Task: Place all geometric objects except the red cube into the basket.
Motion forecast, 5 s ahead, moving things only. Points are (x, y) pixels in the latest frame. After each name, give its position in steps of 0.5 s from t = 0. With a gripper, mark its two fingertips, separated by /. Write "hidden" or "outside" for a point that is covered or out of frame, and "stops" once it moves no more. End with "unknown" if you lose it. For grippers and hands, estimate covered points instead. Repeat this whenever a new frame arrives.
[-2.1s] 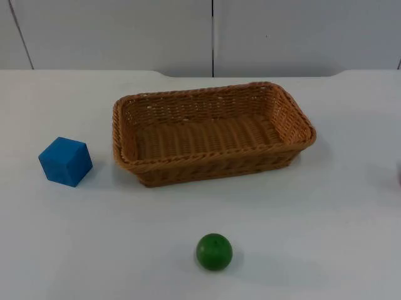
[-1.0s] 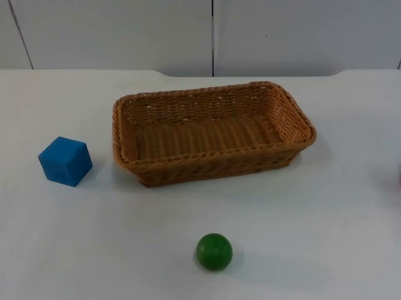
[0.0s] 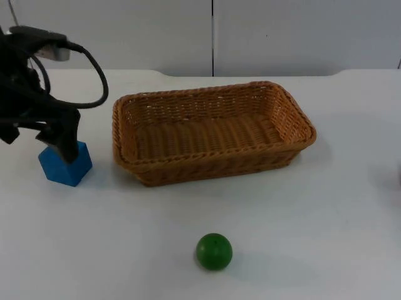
blue cube: (65, 161) (65, 161) (56, 143) (59, 95) (125, 82) (171, 109) (173, 127) stops
left gripper: (70, 161)/(9, 142) (88, 172)/(35, 154) (73, 159)/(35, 141) (75, 110)/(36, 92) (140, 96)/(104, 79) (185, 124)/(151, 107) (168, 138)/(128, 120) (101, 117)/(66, 98) (33, 96)/(4, 76) outside outside

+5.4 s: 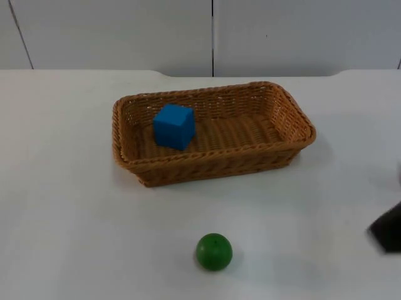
green ball: (214, 252) (214, 252) (214, 252) (264, 186) (314, 121) (295, 89) (264, 118) (251, 127) (251, 126) (253, 128) (254, 128)
right gripper: (382, 253)/(400, 219) (226, 267)/(264, 226) (195, 283)/(229, 241) (246, 211)/(279, 177) (296, 139)/(328, 114) (280, 104)/(309, 84) (246, 130)/(279, 112) (228, 111)/(271, 91) outside outside outside

